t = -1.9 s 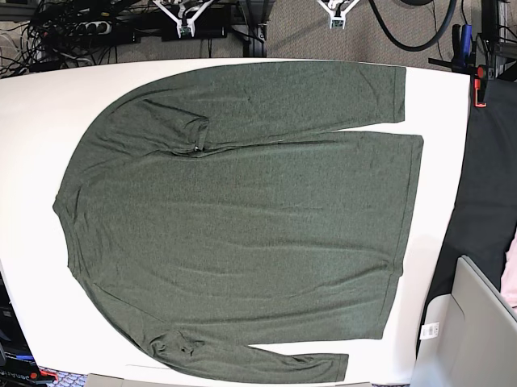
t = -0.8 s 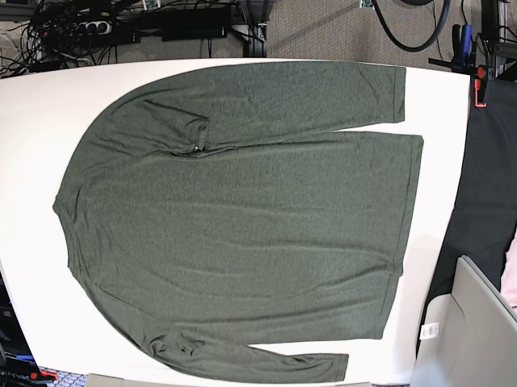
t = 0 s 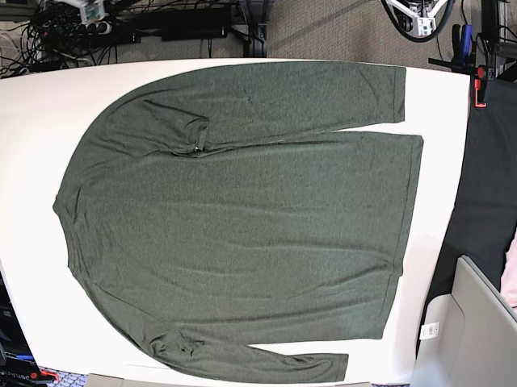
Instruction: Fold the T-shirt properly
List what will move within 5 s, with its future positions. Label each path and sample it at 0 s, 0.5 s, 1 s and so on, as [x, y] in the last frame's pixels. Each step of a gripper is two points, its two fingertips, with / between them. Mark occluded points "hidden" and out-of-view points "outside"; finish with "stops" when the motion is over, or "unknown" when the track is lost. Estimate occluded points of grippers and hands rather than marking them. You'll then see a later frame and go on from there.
robot's left gripper: [404, 28]/[403, 28] [405, 58]/[404, 58] [405, 82]/[393, 82] [402, 83]/[383, 84] [422, 88]/[403, 91] [415, 85]/[396, 88] [408, 87]/[389, 90] [407, 80]/[390, 85] [397, 85]/[380, 89] [385, 86]/[378, 87] [378, 86]/[376, 87]
robot's right gripper: [102, 15]/[101, 16] [91, 40]/[89, 40] [92, 54]/[90, 54] [95, 69]/[81, 71] [94, 79]/[80, 80] [96, 79]/[82, 81] [96, 79]/[83, 80] [96, 78]/[83, 80] [96, 79]/[83, 80] [96, 81]/[83, 82] [106, 90]/[92, 89]

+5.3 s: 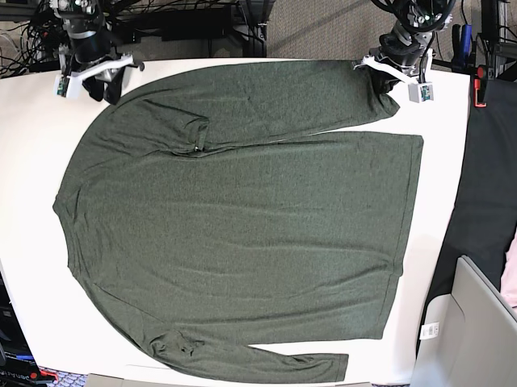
dark green long-sleeved T-shirt: [238, 215] [238, 215] [238, 215] [238, 214] [237, 211] [236, 209] [233, 208] [229, 208] [228, 216] stops
robot's left gripper: [377, 86]/[376, 86] [377, 86]/[376, 86] [377, 86]/[375, 86] [376, 86]/[375, 86] [376, 85]/[375, 86] [384, 71]/[383, 71] [390, 51]/[388, 51] [406, 92]/[405, 92] [411, 161]/[409, 161] [409, 152]/[408, 152] [411, 143]/[399, 147]
robot's right gripper: [121, 97]/[109, 94] [113, 101]/[98, 94] [110, 115]/[97, 106] [117, 135]/[105, 126] [113, 133]/[112, 133] [107, 102]/[107, 102] [111, 78]/[110, 77] [97, 114]/[96, 113] [97, 122]/[96, 122] [100, 122]/[99, 121] [102, 121]/[101, 120]

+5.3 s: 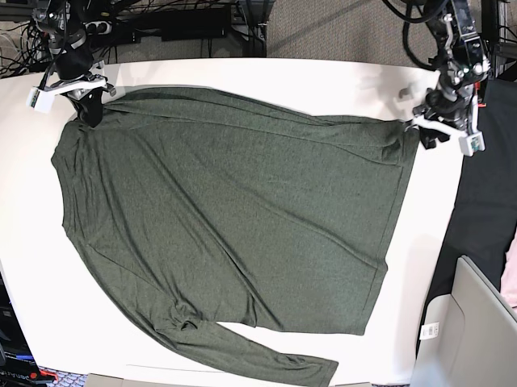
dark green long-sleeved T-shirt: [225, 218] [225, 218] [225, 218] [225, 218] [229, 210] [237, 195] [238, 199] [238, 228] [238, 232] stops
robot's left gripper: [435, 139]/[423, 144] [416, 116]/[402, 123] [405, 119]/[392, 128] [392, 139]/[385, 145] [401, 121]/[400, 121] [416, 86]/[415, 87] [423, 106]/[422, 106] [422, 156]/[421, 157] [409, 169]/[408, 170] [410, 171]/[406, 177] [427, 160]/[418, 168]
robot's right gripper: [102, 121]/[101, 120] [102, 121]/[101, 120] [102, 121]/[101, 120] [102, 120]/[101, 120] [99, 114]/[98, 113] [102, 81]/[101, 81] [99, 110]/[98, 110] [91, 154]/[90, 153] [95, 185]/[94, 185] [99, 190]/[94, 187] [95, 182]/[85, 177]

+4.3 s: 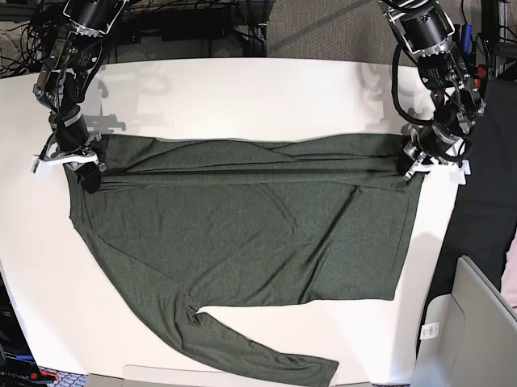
dark green long-sleeved T-shirt: [238, 233] [238, 233] [238, 233] [238, 233] [238, 233] [238, 233] [238, 233] [238, 230] [238, 212] [245, 187] [246, 186]
robot's left gripper: [405, 170]/[404, 171] [424, 168]/[416, 177] [411, 144]/[401, 151] [404, 134]/[395, 142] [400, 151]/[393, 158] [397, 152]/[397, 153] [397, 152]/[396, 152] [399, 148]/[399, 149] [405, 131]/[405, 132] [417, 99]/[416, 100] [419, 100]/[417, 101]
robot's right gripper: [99, 189]/[98, 188] [98, 188]/[89, 183] [101, 156]/[90, 152] [104, 143]/[93, 140] [96, 141]/[86, 136] [92, 127]/[81, 122] [99, 146]/[91, 139] [97, 153]/[96, 152] [75, 118]/[75, 117] [67, 101]/[67, 100] [68, 99]/[67, 99]

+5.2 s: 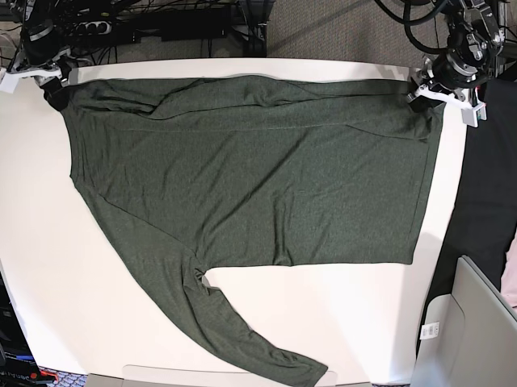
robot's left gripper: [422, 102]/[414, 107] [459, 145]/[449, 152] [430, 215]/[420, 224] [415, 239]/[403, 247] [426, 234]/[414, 242] [427, 230]/[412, 240] [404, 230]/[390, 237] [398, 239]/[397, 239] [393, 244]/[392, 244] stops
robot's right gripper: [68, 105]/[65, 103] [46, 148]/[41, 144] [76, 214]/[67, 212] [87, 257]/[79, 254] [92, 269]/[83, 267] [93, 267]/[84, 264] [93, 268]/[84, 265] [92, 264]/[83, 262] [123, 261]/[104, 259] [130, 246]/[113, 245] [142, 238]/[141, 238]

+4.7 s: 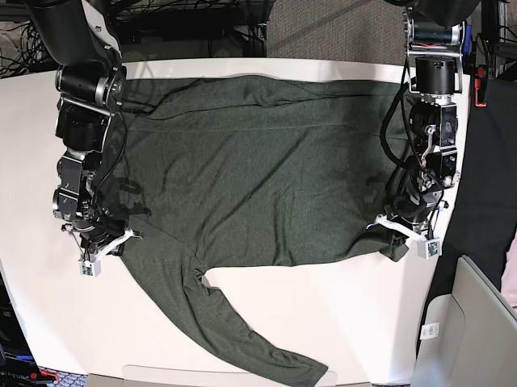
dark green long-sleeved T-shirt: [246, 186] [246, 185] [246, 184] [246, 184] [246, 184] [247, 183] [247, 181] [241, 169] [235, 161] [232, 152] [229, 148]
robot's left gripper: [393, 241]/[391, 242] [395, 243]/[393, 244] [406, 231]/[404, 232] [404, 232]/[402, 232] [403, 232]/[402, 233] [403, 232]/[401, 233] [403, 232]/[401, 232] [403, 230]/[402, 230] [427, 207]/[426, 207] [425, 187]/[423, 188] [423, 161]/[422, 161]
robot's right gripper: [127, 246]/[119, 245] [132, 236]/[131, 236] [100, 230]/[99, 230] [126, 254]/[107, 258] [141, 243]/[122, 247] [156, 242]/[150, 243] [147, 231]/[145, 232] [116, 213]/[114, 213] [99, 191]/[98, 192] [103, 182]/[101, 183] [105, 174]/[104, 175]

